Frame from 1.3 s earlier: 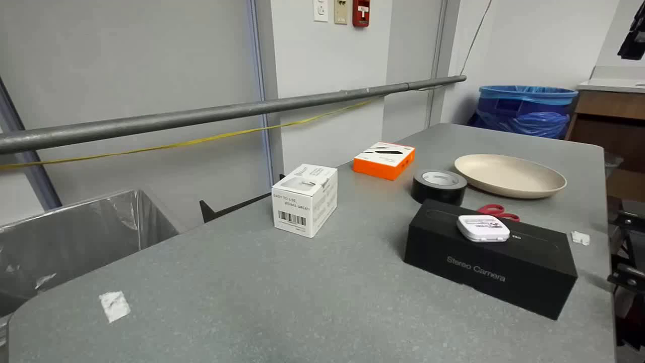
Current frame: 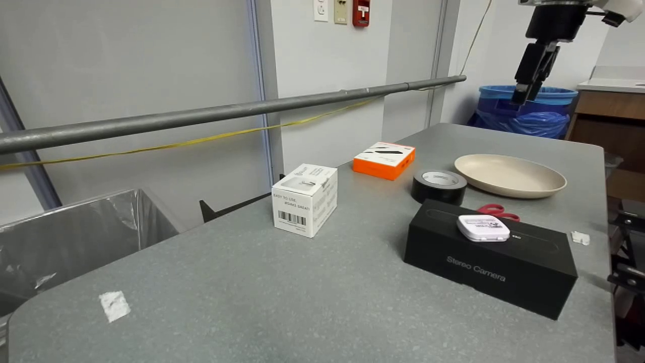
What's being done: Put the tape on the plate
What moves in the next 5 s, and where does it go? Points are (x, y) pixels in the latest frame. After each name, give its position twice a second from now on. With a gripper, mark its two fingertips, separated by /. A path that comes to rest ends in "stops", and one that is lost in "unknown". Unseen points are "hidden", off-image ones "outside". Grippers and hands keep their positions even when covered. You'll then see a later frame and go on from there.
black tape roll: (438, 189) (438, 189) (438, 189) (438, 189) (438, 189) (438, 189) (438, 189) (438, 188) (431, 184) (434, 163) (471, 148)
gripper: (528, 99)/(517, 104) (527, 102)/(516, 108) (490, 133)/(473, 142) (466, 149)/(446, 159) (466, 151)/(448, 162) (462, 163)/(446, 176) (455, 169)/(439, 182) (443, 177)/(434, 185) (441, 179)/(437, 183) (445, 156)/(440, 158) (484, 142)/(479, 144)

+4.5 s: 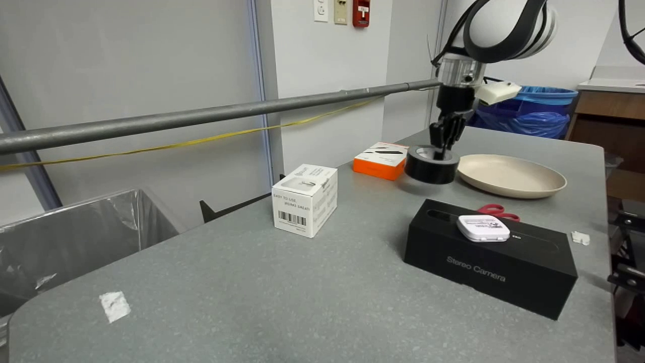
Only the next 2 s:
black tape roll: (431, 164) (468, 147) (502, 160) (500, 170) (497, 170)
gripper: (443, 158)/(439, 161) (481, 141)/(476, 143) (520, 156)/(514, 158) (514, 162)/(501, 165) (513, 150)/(489, 156)

